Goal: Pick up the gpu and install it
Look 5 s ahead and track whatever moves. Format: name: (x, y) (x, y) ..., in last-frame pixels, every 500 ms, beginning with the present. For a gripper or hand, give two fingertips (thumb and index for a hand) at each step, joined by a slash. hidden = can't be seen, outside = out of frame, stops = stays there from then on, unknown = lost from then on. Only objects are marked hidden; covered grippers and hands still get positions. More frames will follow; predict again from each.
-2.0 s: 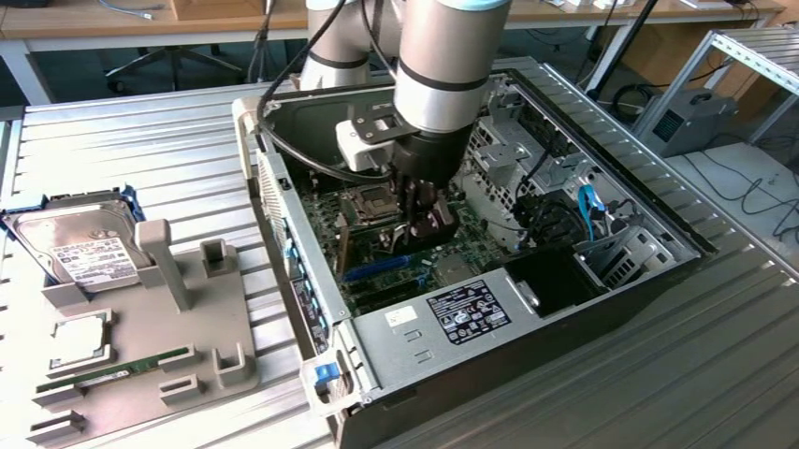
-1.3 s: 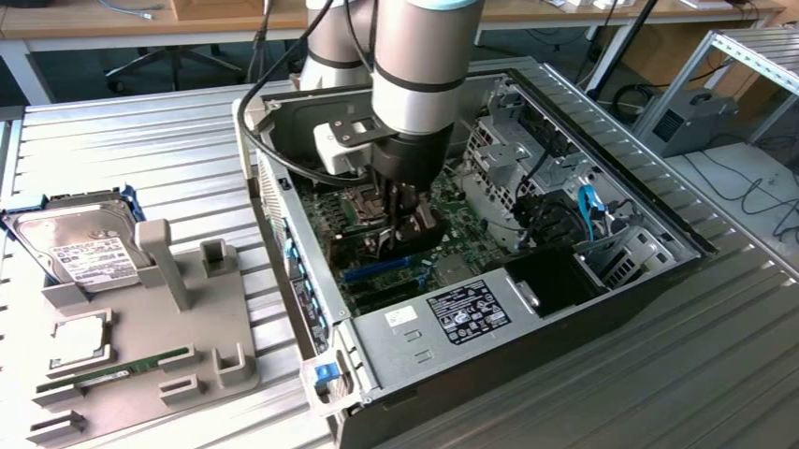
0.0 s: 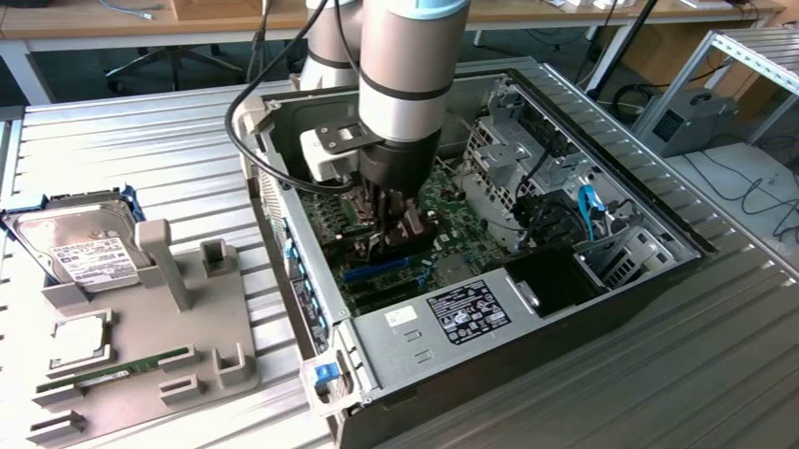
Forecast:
human hand: outside (787, 308)/(794, 287) (794, 311)/(797, 304) (788, 321)/(797, 316) outside outside outside outside outside outside outside

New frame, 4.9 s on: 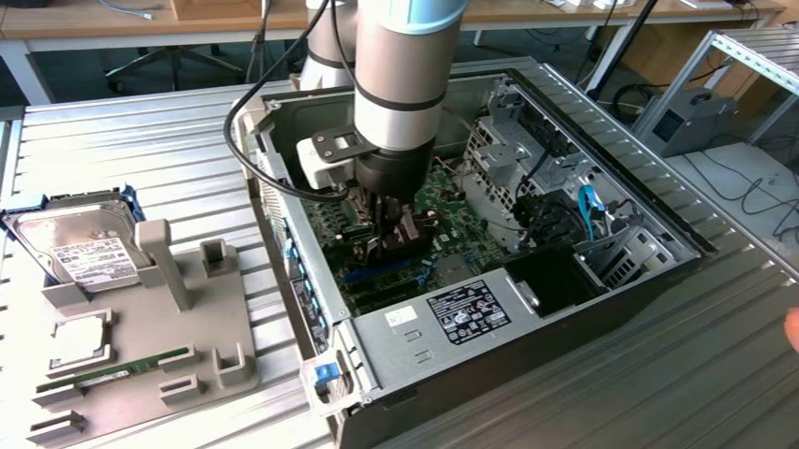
gripper: (380, 239)/(386, 249) (380, 240)/(385, 250) (380, 242)/(385, 252) (380, 243)/(385, 253) (379, 244)/(385, 253) (378, 242)/(386, 255) (377, 239)/(387, 258) (378, 234)/(388, 252) (379, 223)/(389, 242) (381, 218)/(390, 236) (394, 223)/(394, 224)

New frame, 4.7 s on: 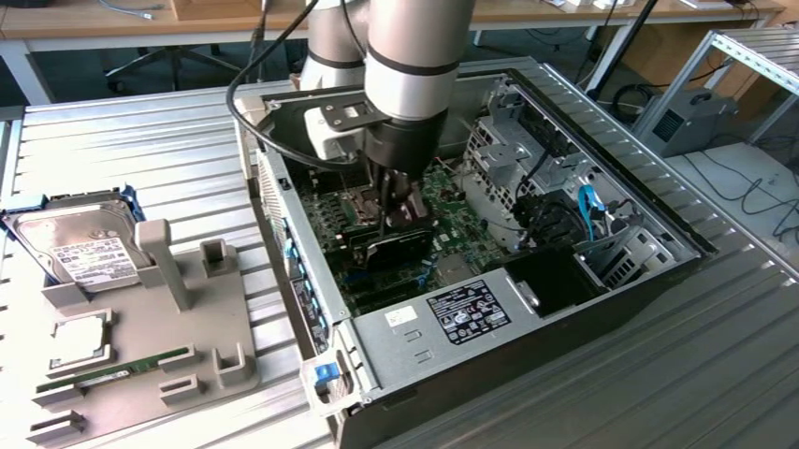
gripper: (386, 221)/(391, 231) (397, 222)/(398, 222) (400, 221)/(400, 221) (400, 221)/(400, 221) (396, 222)/(396, 223) (387, 226)/(388, 226) (381, 230)/(381, 231) (375, 238)/(375, 238) (372, 241)/(372, 241) (374, 236)/(374, 236) (379, 230)/(379, 231)

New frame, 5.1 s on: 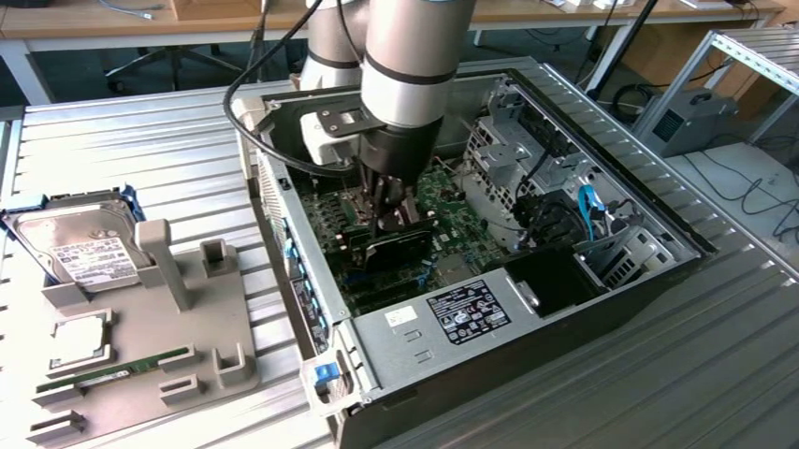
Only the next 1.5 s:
gripper: (381, 229)/(381, 230) (390, 226)/(391, 226) (400, 222)/(400, 222) (403, 220)/(403, 220)

